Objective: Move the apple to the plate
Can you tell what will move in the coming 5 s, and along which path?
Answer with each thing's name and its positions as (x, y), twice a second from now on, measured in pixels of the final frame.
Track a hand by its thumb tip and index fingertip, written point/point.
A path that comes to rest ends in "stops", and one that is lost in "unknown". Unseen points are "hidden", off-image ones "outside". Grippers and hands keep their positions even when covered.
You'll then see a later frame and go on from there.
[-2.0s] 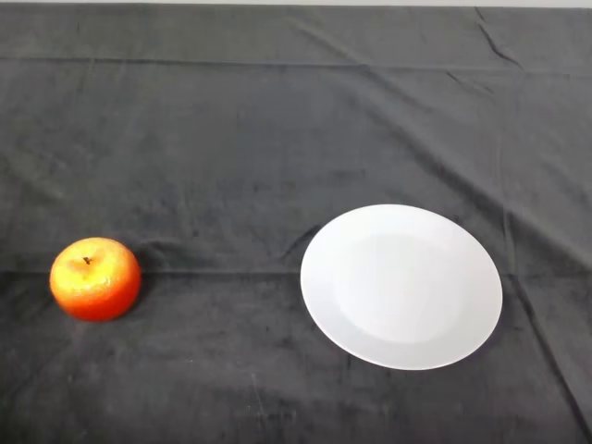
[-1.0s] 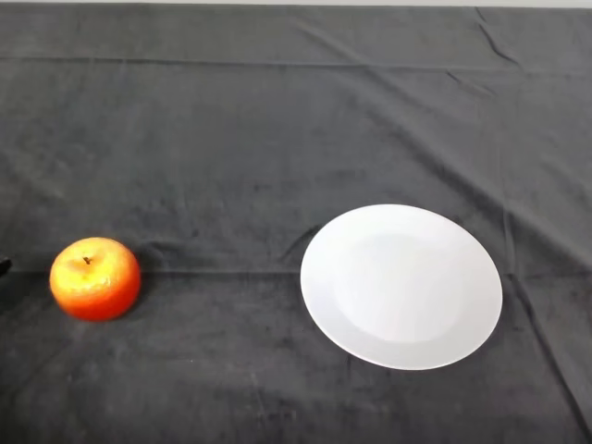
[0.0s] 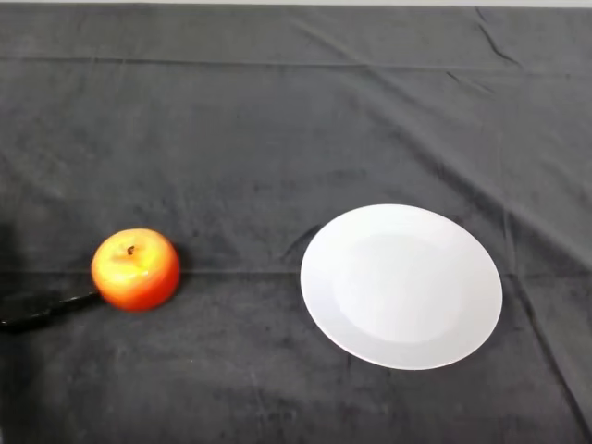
red and yellow apple: (136, 270) (141, 269) (141, 269) (145, 266) (148, 257) (163, 247) (192, 195) (289, 195) (358, 249) (374, 277) (372, 280)
black robot hand: (101, 294)/(0, 185) (121, 307)/(0, 183) (138, 315)/(19, 179) (180, 313)/(84, 166) (196, 288)/(163, 191) (204, 279)/(190, 193) (233, 236)/(219, 140) (324, 241)/(325, 140) (384, 302)/(407, 201) (395, 333)/(427, 229) (371, 352)/(378, 160)

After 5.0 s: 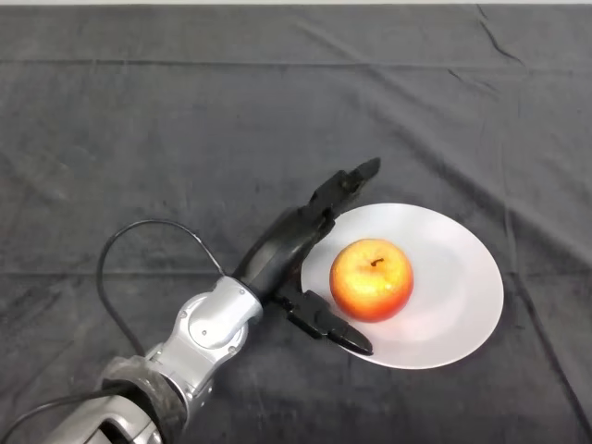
black robot hand: (371, 352)/(378, 160) (330, 322)/(320, 122) (263, 290)/(226, 89) (179, 263)/(79, 74) (103, 242)/(0, 83) (29, 230)/(0, 120) outside outside outside outside outside

